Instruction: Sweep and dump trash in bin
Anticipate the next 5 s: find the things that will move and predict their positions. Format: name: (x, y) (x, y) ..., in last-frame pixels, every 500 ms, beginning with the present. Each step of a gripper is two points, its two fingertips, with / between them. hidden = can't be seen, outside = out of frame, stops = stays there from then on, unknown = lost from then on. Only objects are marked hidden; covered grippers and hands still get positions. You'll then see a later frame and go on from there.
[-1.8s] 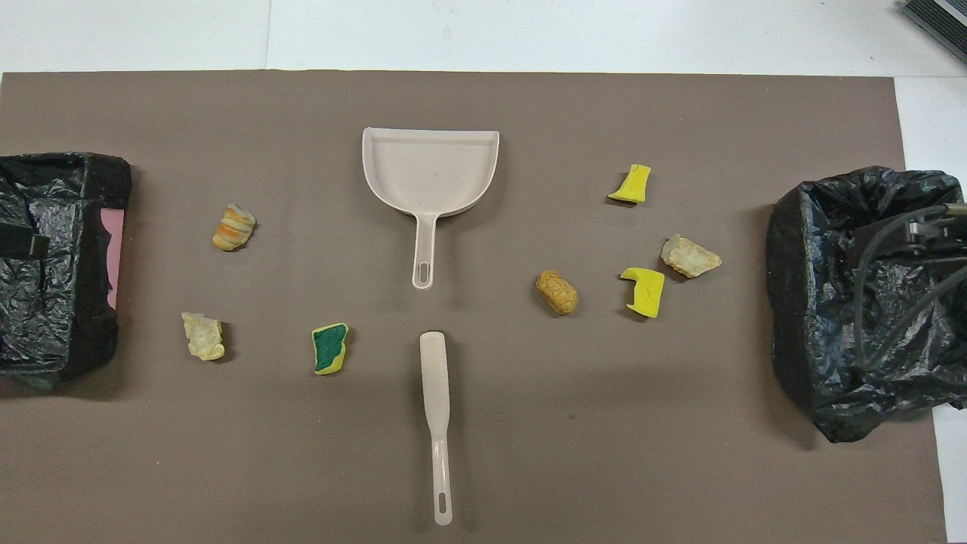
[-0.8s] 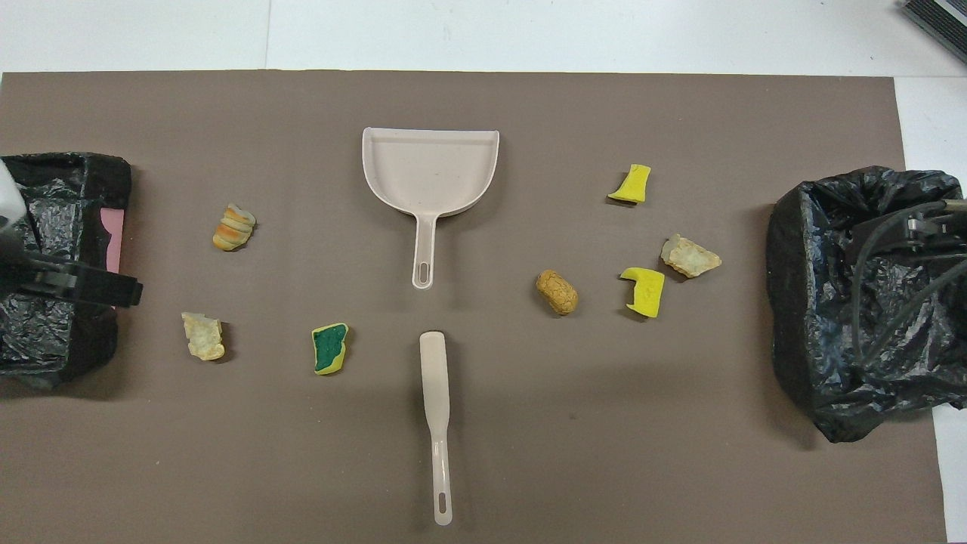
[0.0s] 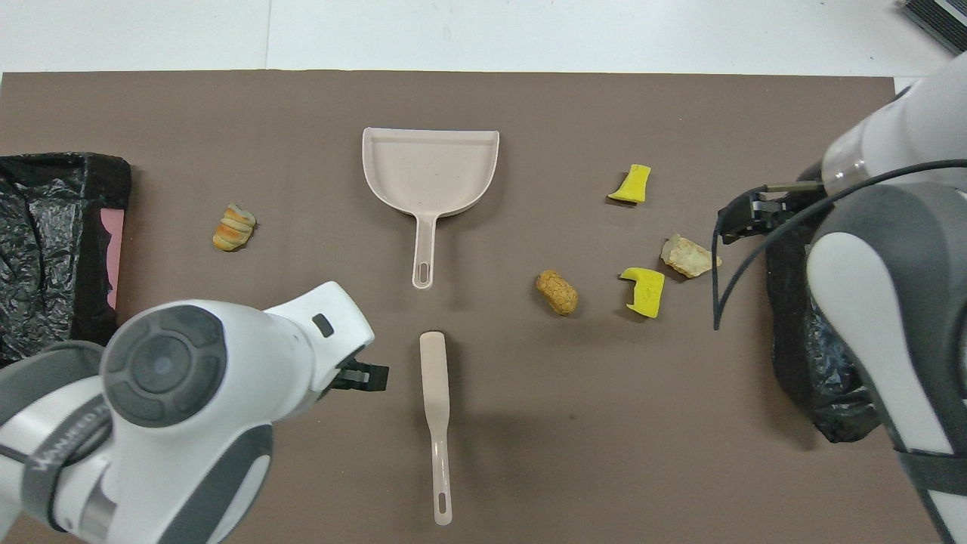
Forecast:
beige dustpan: (431, 181) (431, 181) (431, 181) (431, 181) (432, 181) (446, 165) (475, 127) (464, 190) (456, 259) (457, 318) (450, 342)
beige hand brush: (437, 422) (437, 422) (437, 422) (437, 422) (433, 420) (377, 390) (264, 342) (185, 353) (163, 366) (218, 375) (268, 376)
pale crusty bread chunk: hidden (202, 335) (202, 335) (202, 335) (202, 335) (202, 335) (202, 335) (202, 335) (212, 336) (245, 339) (294, 339)
robot's left gripper: (366, 372)/(297, 362) (429, 414)/(366, 409) (464, 456)/(406, 448) (463, 469)/(412, 465) (446, 466)/(430, 465) (399, 438)/(382, 439) (279, 385)/(261, 388) (154, 382)/(135, 387) (165, 413)/(147, 417) (234, 418)/(216, 421) (279, 416)/(262, 419)
robot's right gripper: (801, 234)/(727, 235) (650, 214)/(584, 211) (522, 228)/(461, 218) (468, 234)/(412, 225) (447, 248)/(404, 242) (444, 238)/(426, 236) (494, 199)/(474, 200) (525, 240)/(508, 252) (541, 266)/(535, 286) (544, 314)/(543, 334) (528, 330)/(528, 350)

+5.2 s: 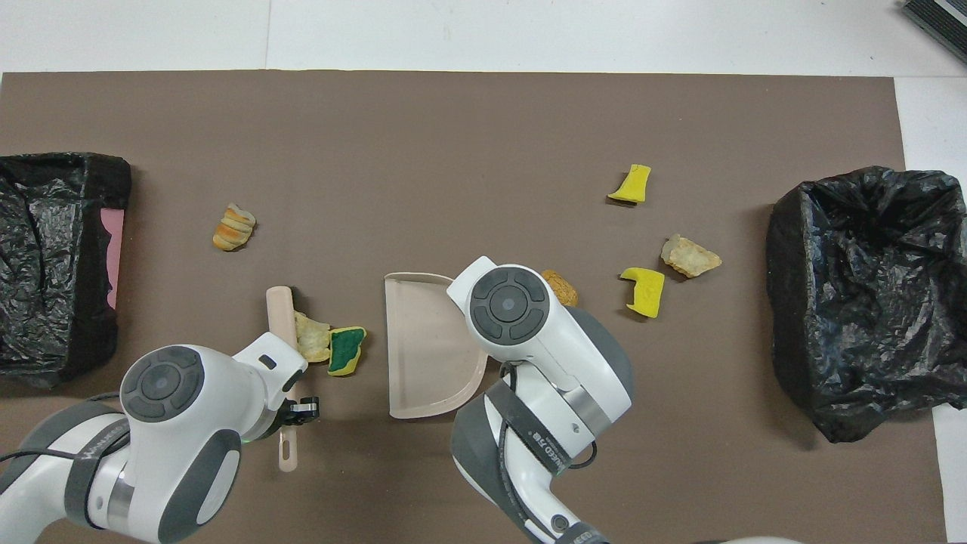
beige dustpan: (438, 345) (431, 339) (431, 334) (431, 332) (440, 337) (445, 343) (446, 345) (449, 343) (459, 335) (476, 319) (534, 293)
beige hand brush: (284, 373) (351, 379) (383, 349) (272, 272) (175, 225) (192, 261) (291, 301) (364, 333) (388, 341) (376, 353) (382, 404)
orange-striped bread piece: (234, 228) (234, 228) (234, 228) (234, 228) (234, 228) (252, 236) (340, 273) (402, 298) (435, 300) (462, 285) (519, 260)
pale crusty bread chunk: (311, 337) (391, 349) (423, 343) (425, 342) (432, 346) (434, 352) (435, 353) (438, 351) (444, 344) (466, 330) (523, 307)
green and yellow sponge piece: (346, 351) (409, 381) (433, 375) (436, 375) (445, 379) (449, 386) (449, 387) (451, 385) (457, 378) (477, 363) (536, 343)
robot's left gripper: (296, 416)/(280, 418) (353, 425)/(337, 424) (385, 397)/(369, 395) (276, 314)/(260, 314) (162, 273)/(145, 271) (166, 307)/(151, 301) (262, 340)/(249, 332) (357, 383)/(344, 376) (386, 395)/(370, 390) (378, 398)/(361, 396) (386, 455)/(368, 456)
robot's right gripper: (520, 329)/(519, 348) (512, 326)/(512, 345) (512, 327)/(511, 346) (515, 328)/(513, 347) (527, 330)/(526, 349) (527, 334)/(526, 354) (531, 343)/(528, 362) (535, 345)/(533, 364) (540, 339)/(536, 358) (558, 323)/(556, 342) (631, 288)/(631, 308)

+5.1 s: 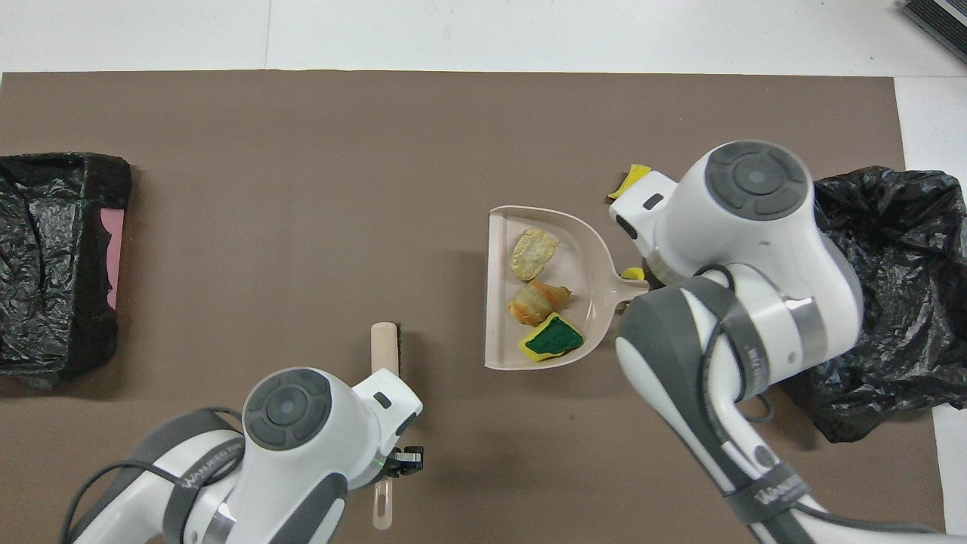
beige dustpan: (550, 287) (675, 262) (801, 254) (913, 270) (947, 288) (948, 314) (963, 262) (924, 276) (826, 272) (703, 256) (598, 243)
beige hand brush: (385, 419) (416, 470) stops
orange-striped bread piece: (533, 254) (651, 228) (774, 219) (889, 231) (932, 254) (886, 306) (901, 314) hidden hidden hidden (896, 308)
pale crusty bread chunk: (538, 302) (659, 277) (783, 269) (901, 282) (936, 305) (856, 349) (852, 341) hidden hidden hidden (852, 340)
green and yellow sponge piece: (551, 338) (676, 314) (803, 307) (929, 320) (965, 344) (950, 371) (909, 359) (907, 357) (907, 357) hidden (907, 357)
robot's left gripper: (395, 471)/(378, 471) (426, 519)/(409, 520) (426, 517)/(406, 519) (434, 489)/(379, 491) (388, 394)/(326, 388) (286, 309)/(212, 300) (145, 274)/(57, 262) (100, 257)/(8, 248) (69, 250)/outside (61, 249)/outside (61, 249)/outside
robot's right gripper: (654, 279)/(654, 300) (778, 247)/(781, 268) (920, 230)/(925, 253) outside outside outside outside outside outside (795, 269)/(789, 289) (667, 298)/(652, 312)

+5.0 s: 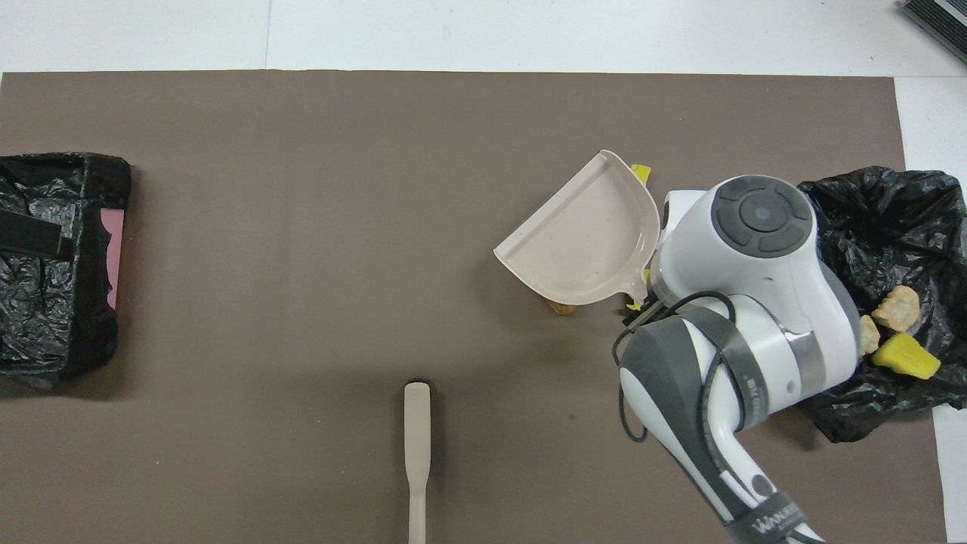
beige dustpan: (592, 242) (527, 232) (472, 221) (451, 216) (437, 213) (437, 213) (437, 213) (437, 213) (437, 213) (437, 212) (437, 203)
beige hand brush: (417, 471) (417, 471) (417, 471) (417, 471) (417, 471) (417, 471) (418, 471) (419, 471) (419, 474) (434, 471) (514, 418)
robot's left gripper: (61, 249)/outside (61, 249)/outside (61, 249)/outside (66, 250)/outside (87, 240)/outside (215, 227)/(136, 210) (345, 241)/(278, 225) (436, 268)/(378, 257) (449, 297)/(395, 287) (441, 288)/(407, 283) (425, 281)/(407, 276)
robot's right gripper: (662, 300)/(646, 314) (563, 311)/(544, 316) (480, 297)/(460, 297) (439, 289)/(414, 286) (451, 323)/(392, 319) (440, 431)/(381, 428) (458, 508)/(401, 504) (446, 521)/(406, 520) (434, 522)/(417, 522) (434, 529)/(418, 529) (522, 480)/(503, 478)

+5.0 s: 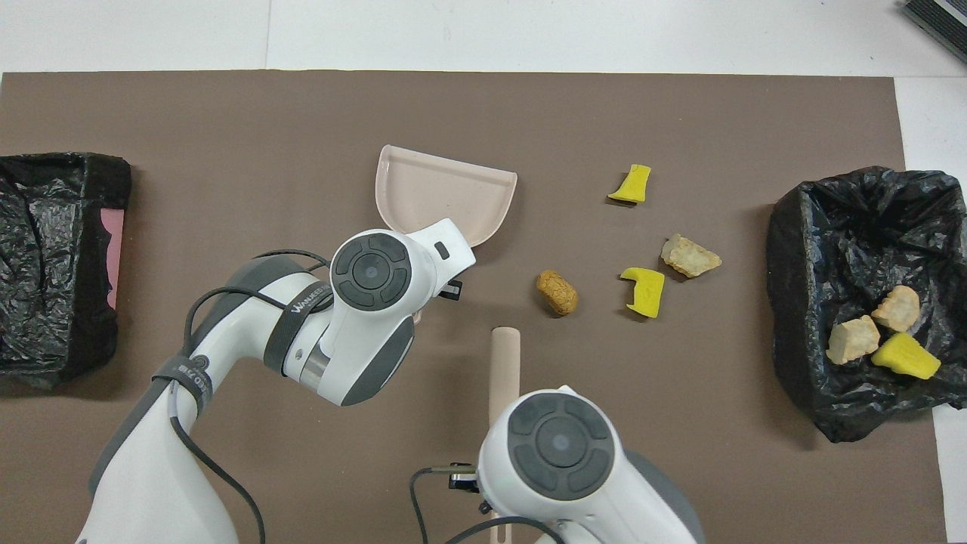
beige dustpan: (440, 204) (410, 196) (393, 231) (401, 259) (418, 282) (419, 283) (419, 283) (419, 283) (412, 285) (402, 302) (399, 325)
beige hand brush: (503, 426) (617, 344) (717, 319) (722, 315) (666, 313) (568, 329) (494, 332) (493, 306) (541, 311) (538, 363) (500, 385)
brown oval nugget: (556, 292) (556, 292) (556, 292) (556, 292) (556, 292) (512, 297) (452, 314) (443, 313) (435, 318) (425, 338) (424, 362)
beige rough chunk: (691, 255) (691, 255) (691, 255) (674, 252) (641, 245) (543, 264) (458, 272) (436, 269) (433, 273) (426, 292) (424, 315)
L-shaped yellow sponge piece: (644, 292) (644, 292) (644, 292) (640, 293) (633, 296) (534, 325) (482, 347) (491, 352) (494, 357) (491, 364) (486, 369)
robot's left gripper: (427, 282)/(410, 278) (366, 267)/(350, 257) (310, 273)/(302, 255) (322, 297)/(316, 279) (339, 323)/(332, 305) (339, 324)/(332, 306) (338, 323)/(331, 306) (338, 323)/(331, 305) (333, 319)/(328, 302) (308, 327)/(305, 308) (317, 363)/(313, 344)
robot's right gripper: (512, 486)/(493, 485) (615, 398)/(597, 394) (739, 361)/(721, 358) (756, 355)/(739, 357) (693, 346)/(678, 349) (589, 365)/(574, 369) (508, 375)/(493, 378) (497, 357)/(482, 358) (552, 346)/(536, 347) (557, 417)/(542, 418) (518, 434)/(503, 435)

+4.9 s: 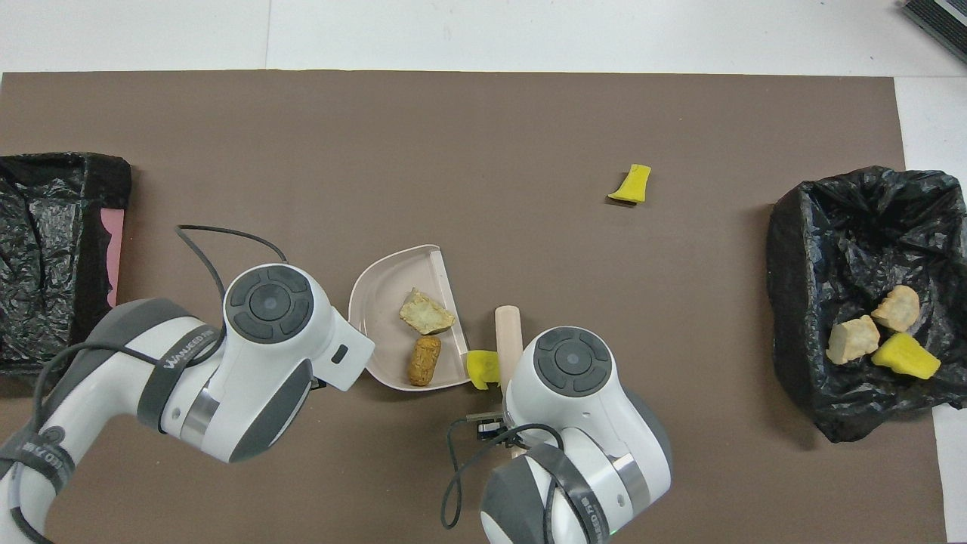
beige dustpan: (400, 323) (396, 332) (391, 309) (390, 304) stops
beige hand brush: (514, 393) (458, 359) (458, 321) (544, 275) (664, 245) (710, 236) (647, 241) (569, 273) (493, 310) (447, 326) (482, 317)
brown oval nugget: (425, 360) (423, 371) (421, 345) (419, 338) (419, 337) (419, 337) (419, 337) (419, 337) (412, 337) (389, 338) (379, 333)
beige rough chunk: (425, 313) (420, 323) (411, 299) (409, 292) (409, 292) (409, 292) (409, 292) (409, 292) (403, 292) (377, 293) (370, 286)
L-shaped yellow sponge piece: (486, 369) hidden (473, 320) (471, 317) (470, 316) (470, 316) (470, 316) (469, 316) (456, 316) (416, 320) (410, 319)
small yellow sponge wedge: (632, 184) (632, 184) (632, 184) (632, 184) (632, 184) (624, 187) (582, 201) (504, 233) (433, 267) (397, 278) (403, 274)
robot's right gripper: (527, 440)/(511, 441) (466, 410)/(450, 410) (461, 375)/(443, 375) (543, 327)/(527, 325) (682, 290)/(665, 291) (741, 264)/(727, 271) (669, 267)/(656, 276) (594, 300)/(581, 308) (501, 353)/(488, 359) (451, 376)/(436, 381) (505, 352)/(490, 357)

